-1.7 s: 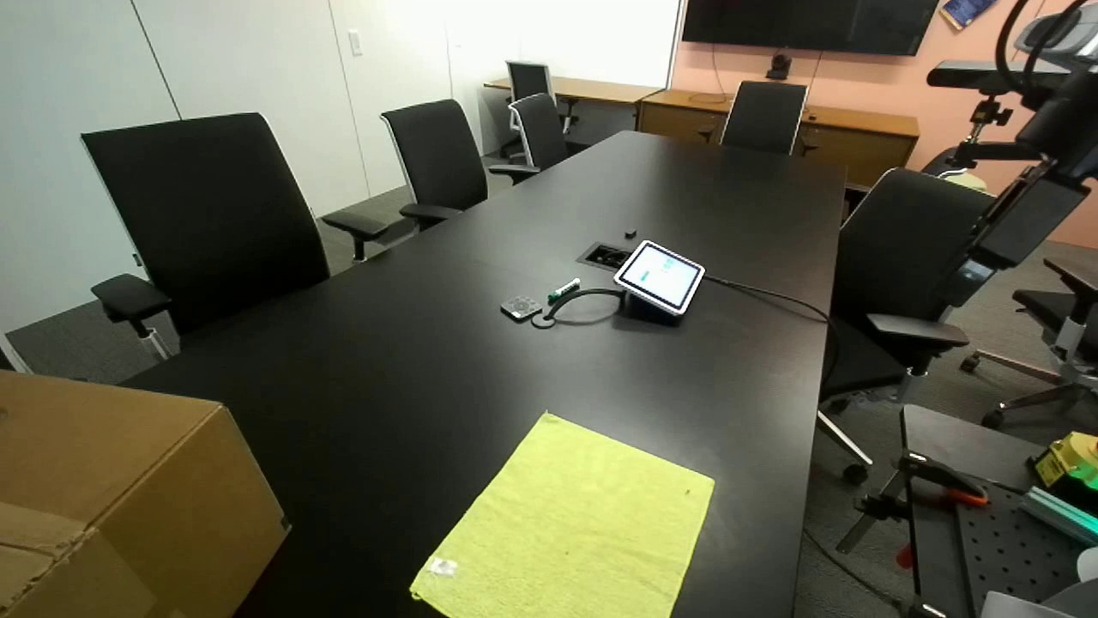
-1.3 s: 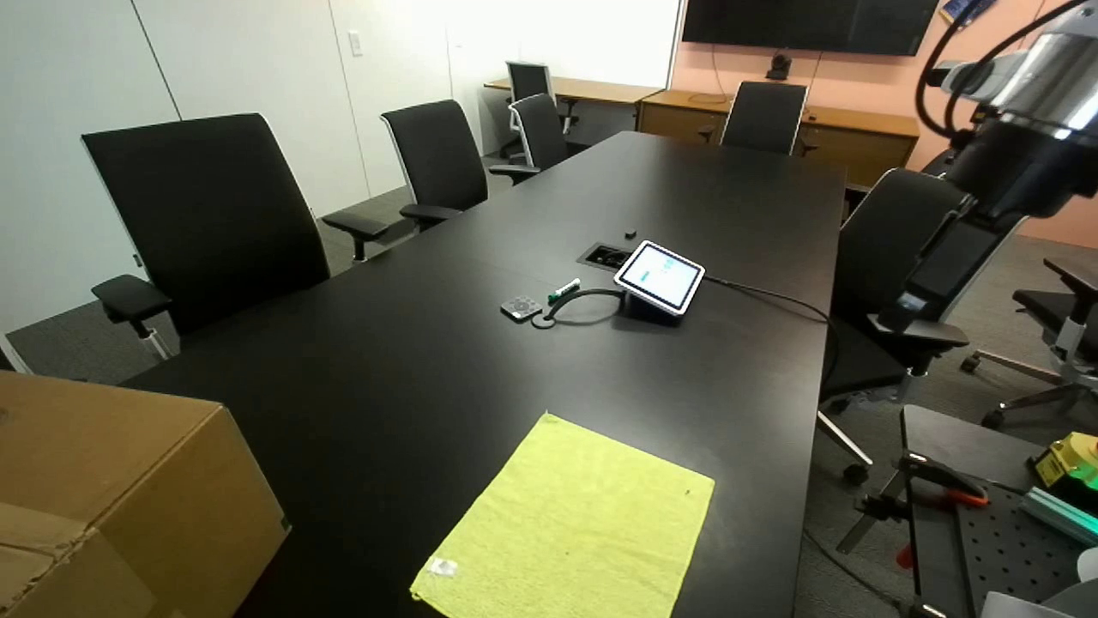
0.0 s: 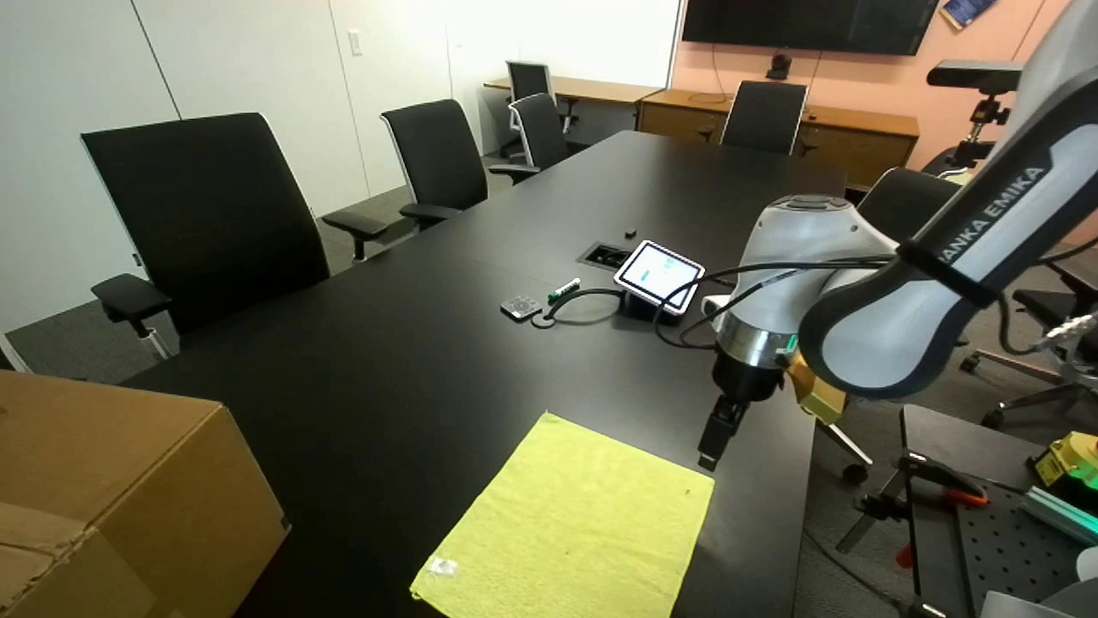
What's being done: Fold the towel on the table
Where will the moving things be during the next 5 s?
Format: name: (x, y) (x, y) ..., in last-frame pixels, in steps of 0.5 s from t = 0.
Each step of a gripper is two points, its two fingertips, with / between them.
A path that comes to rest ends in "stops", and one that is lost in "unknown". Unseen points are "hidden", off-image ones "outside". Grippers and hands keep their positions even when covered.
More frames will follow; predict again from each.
gripper: (726, 427)/(708, 465) (709, 446)/(693, 481) (716, 471)/(703, 509) (713, 485)/(705, 525) (706, 485)/(699, 525) (694, 484)/(685, 524) (692, 486)/(683, 521) (686, 493)/(681, 513) (686, 497)/(686, 498) (697, 495)/(697, 496) (698, 476)/(697, 478)

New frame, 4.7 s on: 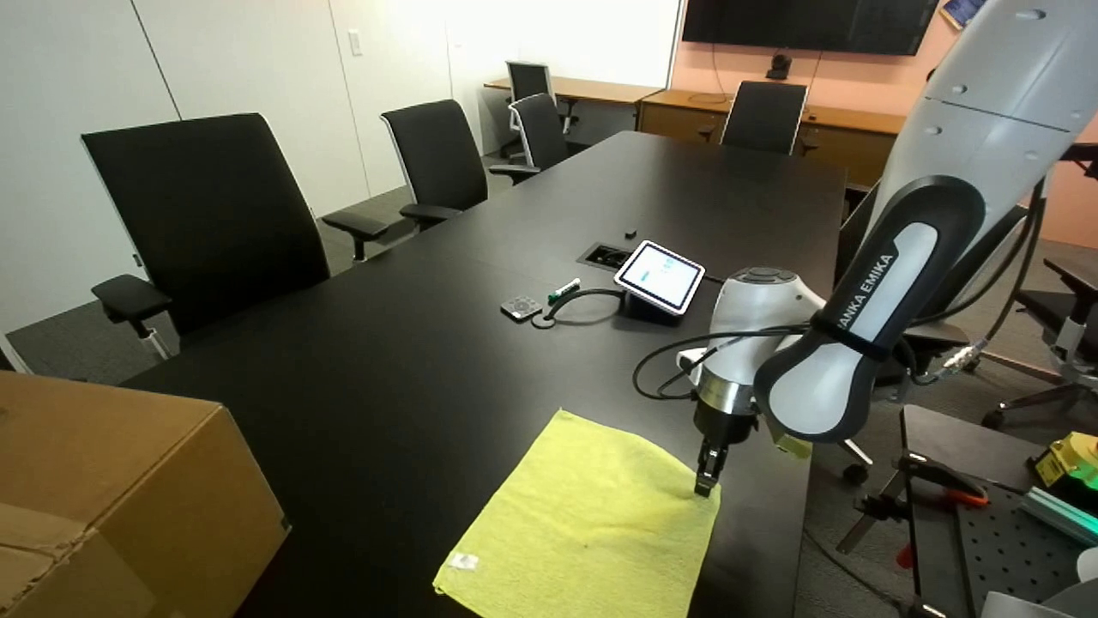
yellow towel: (590, 530) (581, 528) (571, 527) (560, 525) (550, 524) stops
gripper: (702, 489)/(702, 491) (686, 464)/(686, 465) (642, 438)/(641, 440) (591, 419)/(590, 420) (562, 406)/(558, 408) (556, 387)/(530, 401) (593, 444)/(558, 476) (634, 509)/(610, 558) (652, 535)/(645, 596) (649, 522)/(644, 582) (644, 537)/(639, 600)

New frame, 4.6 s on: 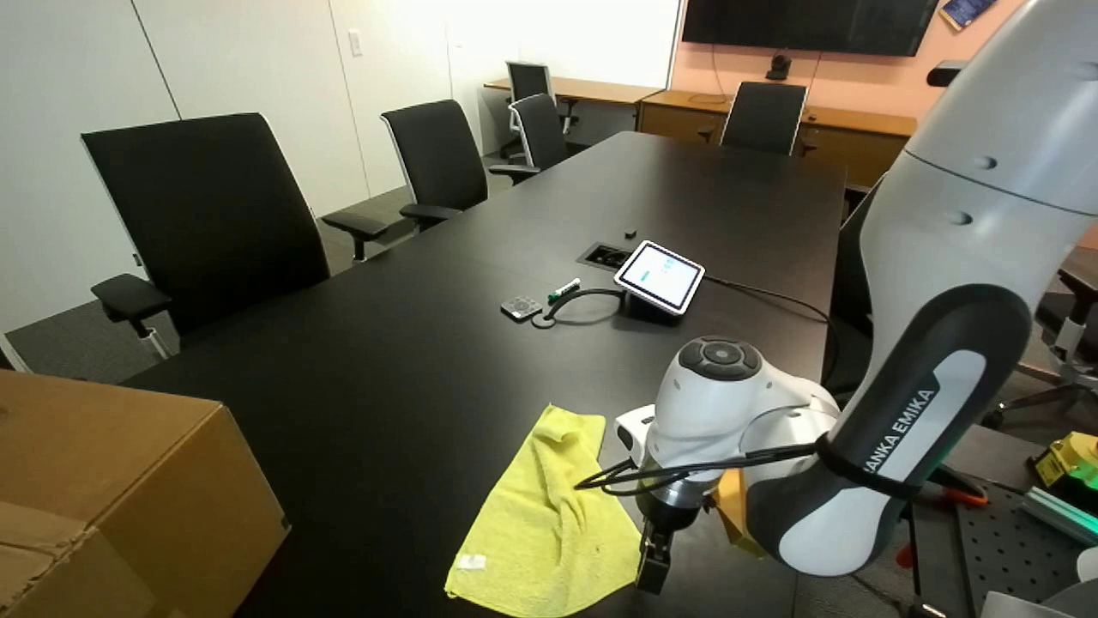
yellow towel: (547, 524) (547, 524) (547, 524) (547, 524) (545, 522) (541, 519) (537, 517) (528, 517) stops
gripper: (649, 524)/(643, 583) (642, 539)/(637, 602) (635, 531)/(628, 591) (634, 531)/(625, 590) (631, 533)/(622, 576) (624, 534)/(622, 542) (604, 518)/(604, 520) (553, 498)/(553, 500) (494, 515)/(494, 517) (480, 495)/(468, 529) (550, 436)/(522, 480)

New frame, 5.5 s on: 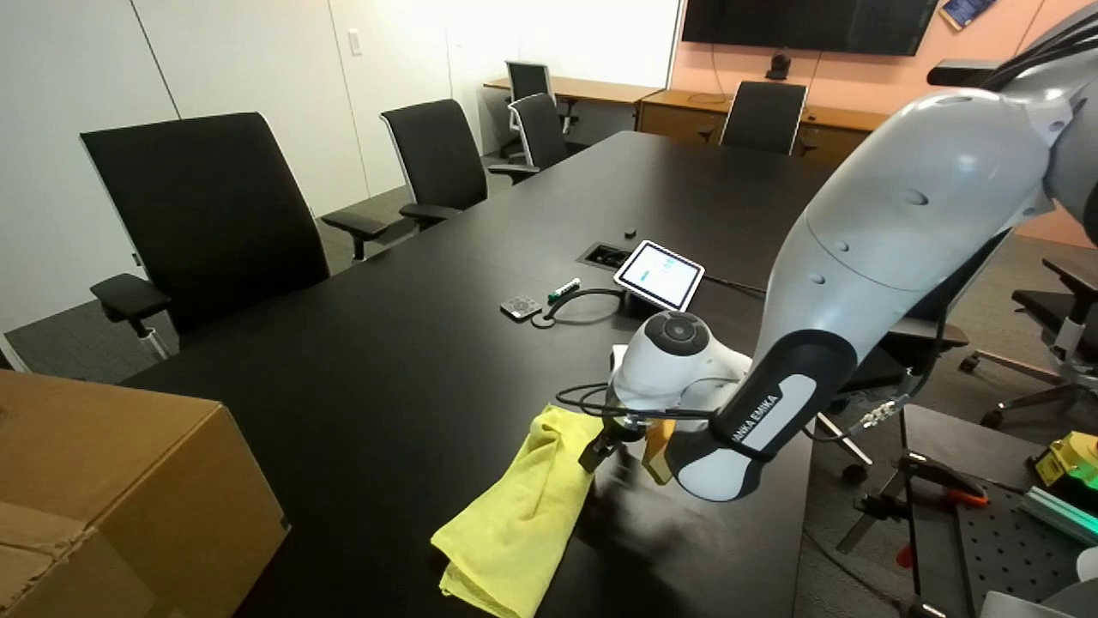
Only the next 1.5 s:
gripper: (621, 434)/(590, 466) (663, 435)/(628, 461) (704, 429)/(671, 457) (746, 402)/(716, 430)

